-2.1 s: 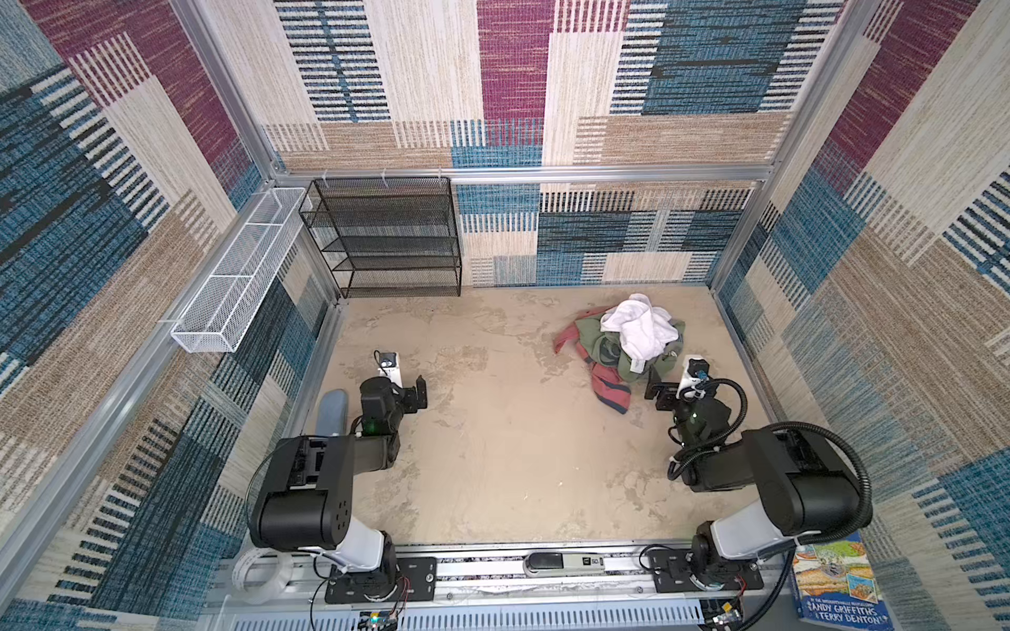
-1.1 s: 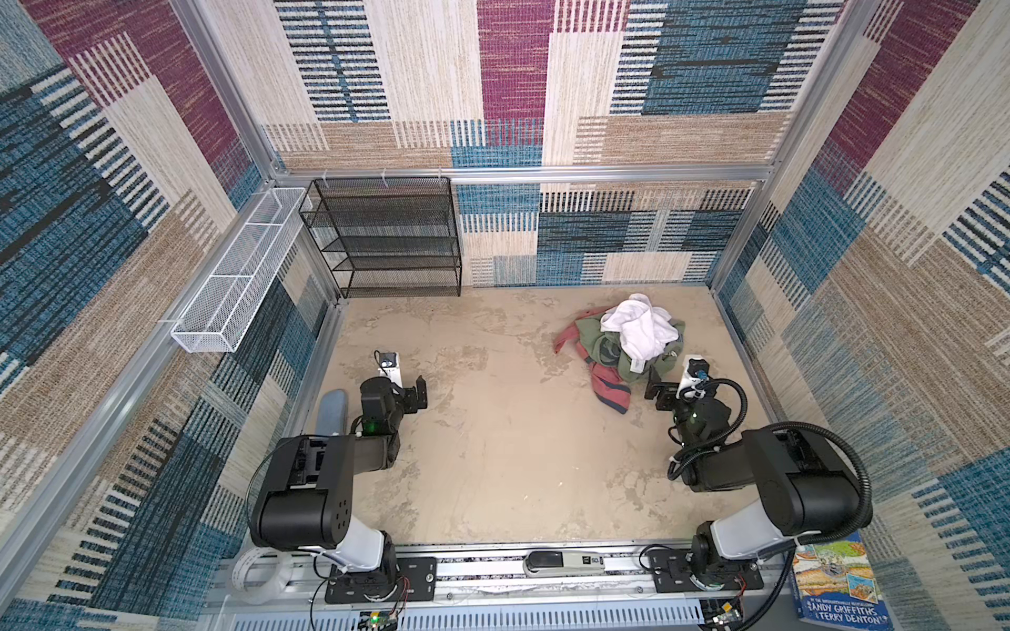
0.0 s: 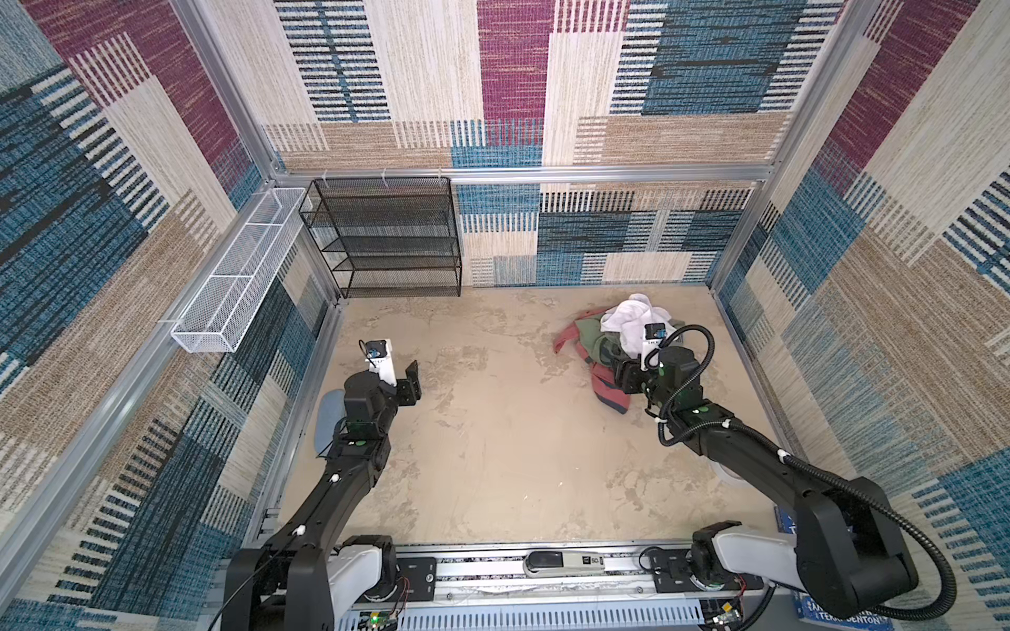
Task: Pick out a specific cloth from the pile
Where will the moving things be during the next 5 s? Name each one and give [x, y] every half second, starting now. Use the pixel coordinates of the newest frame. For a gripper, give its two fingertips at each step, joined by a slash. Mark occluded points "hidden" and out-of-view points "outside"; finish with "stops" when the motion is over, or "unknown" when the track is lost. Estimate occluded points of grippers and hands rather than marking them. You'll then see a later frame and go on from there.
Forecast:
red cloth with dark trim: [598, 357] [598, 357] [598, 357] [598, 356] [597, 352] [599, 342] [606, 332] [609, 327] [607, 326] [596, 315] [555, 307]
olive green cloth: [628, 345] [628, 345] [628, 345] [628, 345] [628, 344] [629, 337] [639, 329] [654, 330] [663, 337] stops
white cloth: [639, 328] [639, 328] [639, 328] [639, 328] [640, 327] [645, 325] [663, 322] [685, 328] [694, 341] hidden hidden
robot's left gripper: [387, 364]/[416, 363] [419, 360]/[445, 359] [430, 373]/[456, 373] [430, 373]/[456, 373] [428, 373]/[455, 373] [426, 370]/[453, 370] [424, 370]/[451, 371] [424, 368]/[451, 369] [423, 366]/[450, 366] [418, 363]/[445, 362] [408, 361]/[437, 359]
robot's right gripper: [612, 358]/[638, 357] [595, 379]/[617, 378] [592, 380]/[611, 380] [594, 383]/[608, 381] [600, 380]/[602, 380] [603, 356]/[605, 356] [620, 332]/[622, 332] [634, 313]/[637, 314] [637, 292]/[640, 292] [630, 265]/[632, 265] [578, 243]/[580, 243]

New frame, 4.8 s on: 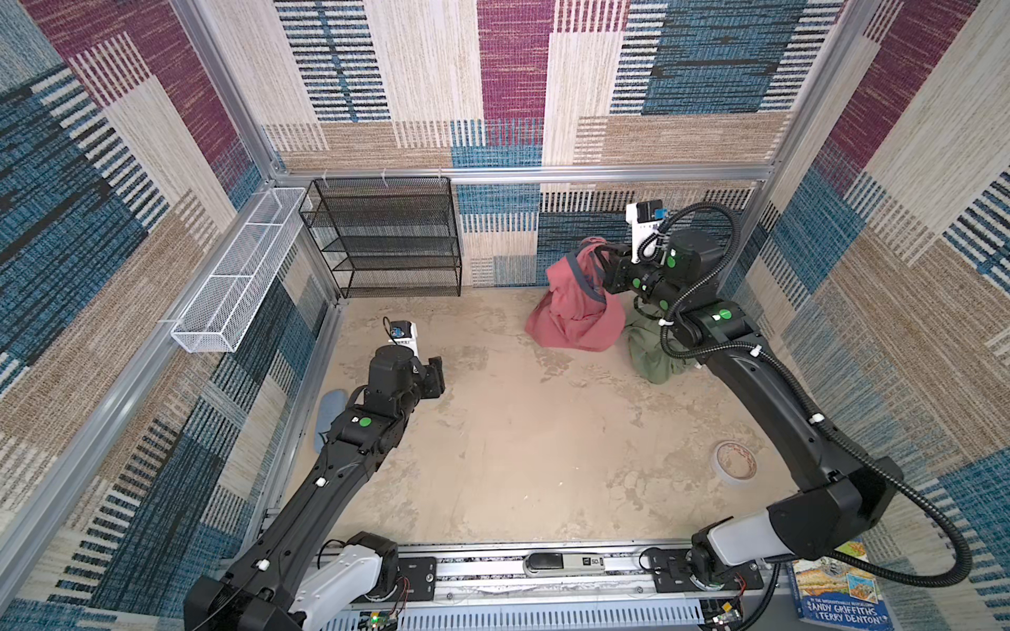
red cloth with dark trim: [576, 304] [514, 312] [440, 340] [425, 376] [423, 383] [420, 383] stops
robot's left gripper: [413, 362]/[440, 360] [398, 362]/[427, 358] [380, 365]/[412, 360] [378, 373]/[410, 368] [394, 387]/[424, 383] [376, 417]/[402, 405] [356, 431]/[374, 414] [362, 430]/[380, 413] [369, 423]/[384, 408] [380, 412]/[381, 411] [368, 387]/[369, 386]
robot's right gripper: [597, 247]/[599, 247] [521, 250]/[523, 249] [439, 282]/[441, 281] [425, 327]/[430, 323] [440, 335]/[455, 324] [464, 361]/[479, 351] [489, 360]/[502, 352] [497, 355]/[509, 349] [500, 352]/[512, 347] stops

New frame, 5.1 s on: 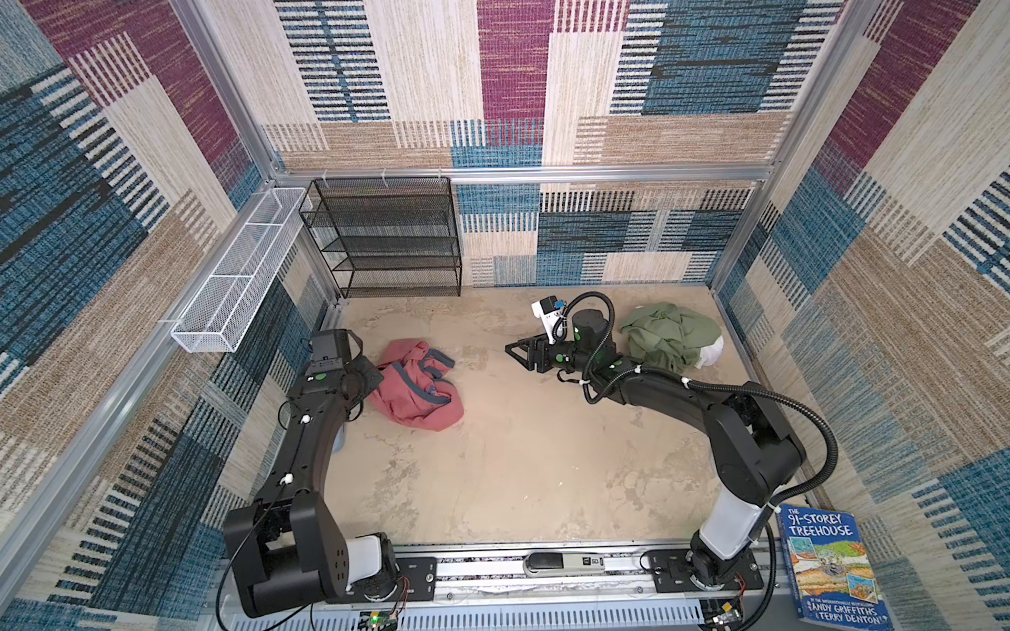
red cloth with dark trim: [413, 383] [428, 377] [441, 374] stops
robot's left gripper: [367, 381]/[368, 380] [407, 351]/[409, 350] [451, 340]/[452, 340] [462, 362]/[463, 362] [469, 375]/[470, 375] [467, 370]/[475, 369] [454, 362]/[466, 360] [440, 419]/[456, 417] [451, 426]/[467, 423] [451, 421]/[462, 419] [452, 417]/[453, 417]
robot's right gripper: [506, 348]/[517, 344] [507, 349]/[518, 345] [512, 347]/[524, 342] [521, 347]/[534, 343] [529, 348]/[541, 344] [532, 345]/[545, 341] [533, 345]/[547, 340] [529, 351]/[543, 348] stops

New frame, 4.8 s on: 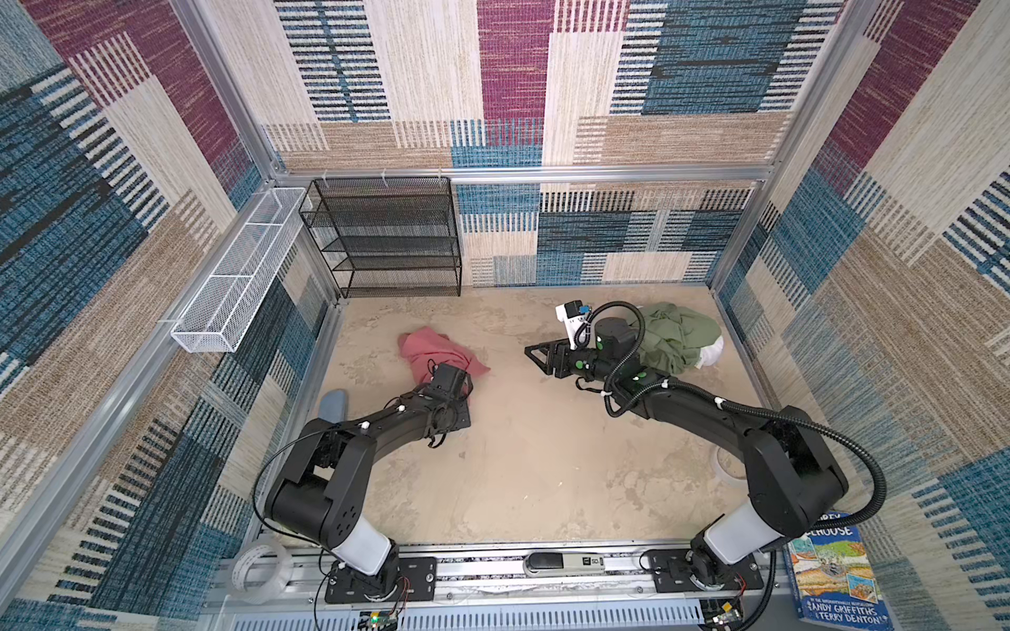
robot's left gripper: [453, 418]/[454, 417] [449, 414]/[450, 414] [451, 410]/[452, 410] [454, 391]/[454, 391] [454, 361]/[455, 361] [434, 353]/[435, 353] [429, 361]/[430, 361] [427, 359]/[428, 359] [412, 349]/[425, 344] [389, 364]/[415, 354] [376, 390]/[405, 383]
robot's right gripper: [526, 350]/[538, 347] [524, 351]/[536, 348] [523, 350]/[535, 347] [524, 350]/[536, 348] [524, 351]/[537, 348] [524, 351]/[536, 348] [523, 349]/[536, 347] [523, 349]/[536, 347] [524, 347]/[537, 345] [560, 336]/[591, 330] [631, 358]/[672, 358]

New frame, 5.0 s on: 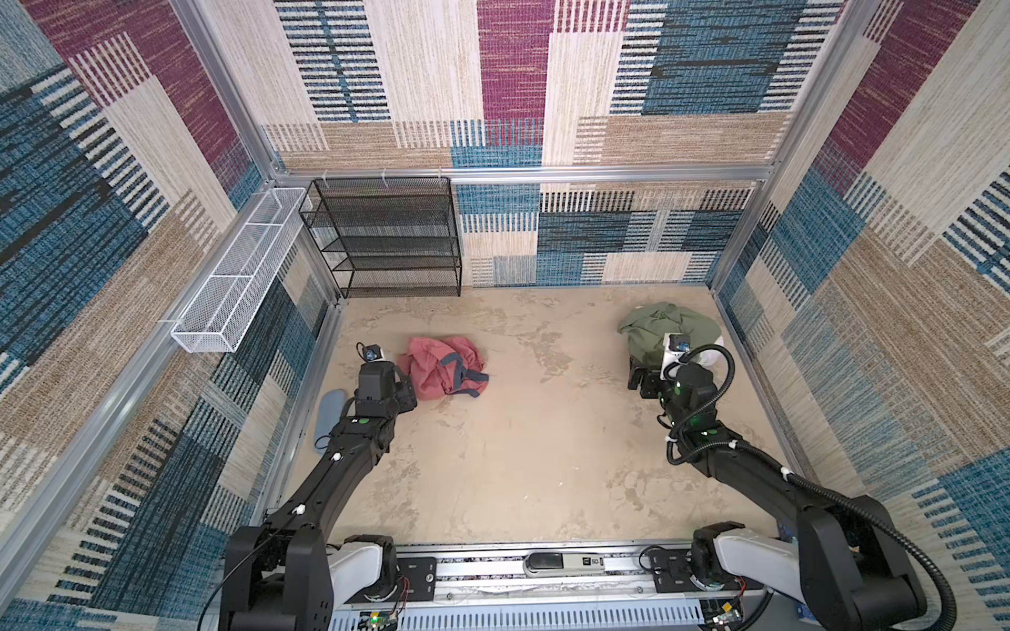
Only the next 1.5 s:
robot's right gripper: [631, 358]/[672, 358] [651, 363]/[693, 367] stops

